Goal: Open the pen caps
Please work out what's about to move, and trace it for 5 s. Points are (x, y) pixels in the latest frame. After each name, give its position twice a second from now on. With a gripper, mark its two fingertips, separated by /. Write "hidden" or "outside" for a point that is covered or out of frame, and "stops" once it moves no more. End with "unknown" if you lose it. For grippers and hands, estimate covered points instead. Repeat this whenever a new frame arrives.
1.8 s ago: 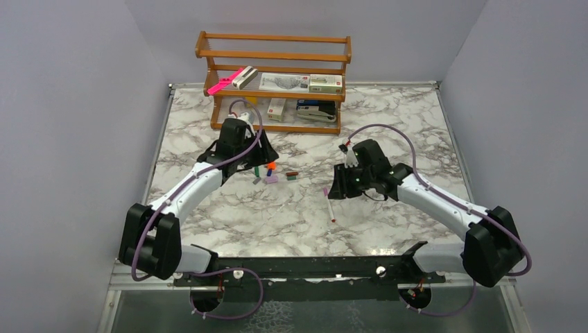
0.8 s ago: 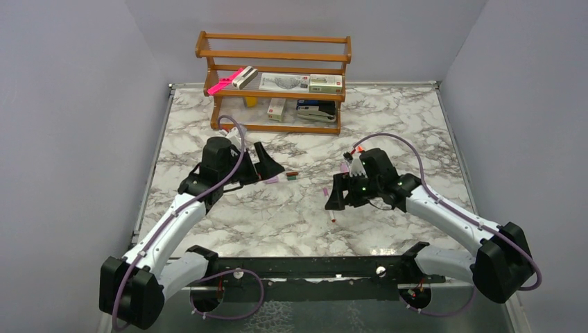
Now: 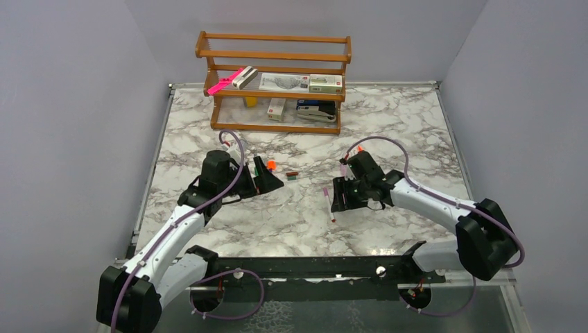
white pen with red end: (330, 207) (330, 207) (328, 206) (325, 206) (318, 208) (307, 210) stops
small pink pen cap: (325, 192) (325, 192) hidden hidden (311, 192) (301, 195) (297, 195) (297, 193) hidden hidden hidden
robot's left gripper: (265, 188)/(283, 183) (266, 193)/(283, 188) (266, 193)/(284, 187) (268, 193)/(284, 187) (284, 193)/(299, 187) (296, 193)/(309, 186) (297, 190)/(306, 184) (300, 190)/(305, 187) (303, 189)/(304, 188) stops
robot's right gripper: (332, 210)/(344, 208) (331, 209)/(343, 206) (324, 210)/(334, 207) (325, 205)/(328, 205) (314, 204)/(316, 203) (303, 212)/(305, 212) (300, 208)/(302, 208) (301, 207)/(302, 207) (297, 207)/(307, 206) (294, 208)/(306, 207) (297, 209)/(299, 208)

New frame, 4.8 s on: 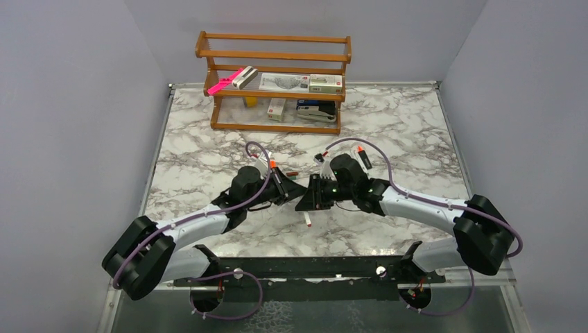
white pen with red end: (305, 210) (307, 210) (309, 210) (314, 208) (319, 217) (323, 227) (327, 222) (329, 211) (331, 203) (334, 196) (339, 192)
robot's left gripper: (307, 190)/(307, 189) (306, 189)/(307, 189) (310, 189)/(311, 189) (316, 187)/(317, 186) (316, 164)/(317, 164) (311, 151)/(312, 151) (297, 161)/(298, 160) (289, 170)/(290, 169) (281, 177)/(282, 177) (277, 178)/(279, 177) (277, 180)/(278, 179)
robot's right gripper: (296, 208)/(299, 208) (297, 209)/(299, 209) (300, 209)/(302, 209) (305, 207)/(307, 207) (307, 219)/(309, 219) (313, 225)/(315, 225) (317, 217)/(319, 216) (322, 208)/(324, 207) (325, 198)/(328, 197) (330, 192)/(333, 191) (337, 189)/(340, 189)

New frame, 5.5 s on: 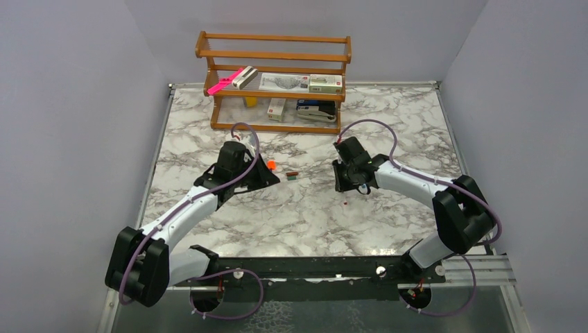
robot's left gripper: (277, 180)/(278, 180) (277, 181)/(278, 181) (278, 180)/(280, 180) (280, 177)/(282, 177) (275, 172)/(284, 170) (258, 159)/(281, 155) (236, 143)/(263, 141) (221, 157)/(247, 158) (208, 158)/(234, 158) (208, 154)/(234, 155) (213, 153)/(238, 155)
robot's right gripper: (337, 188)/(341, 187) (334, 188)/(344, 186) (337, 180)/(349, 178) (341, 187)/(353, 185) (343, 185)/(355, 184) (340, 179)/(366, 176) (355, 148)/(384, 148) (386, 153)/(412, 161) (387, 155)/(413, 163) (388, 148)/(414, 155) (375, 154)/(402, 153)

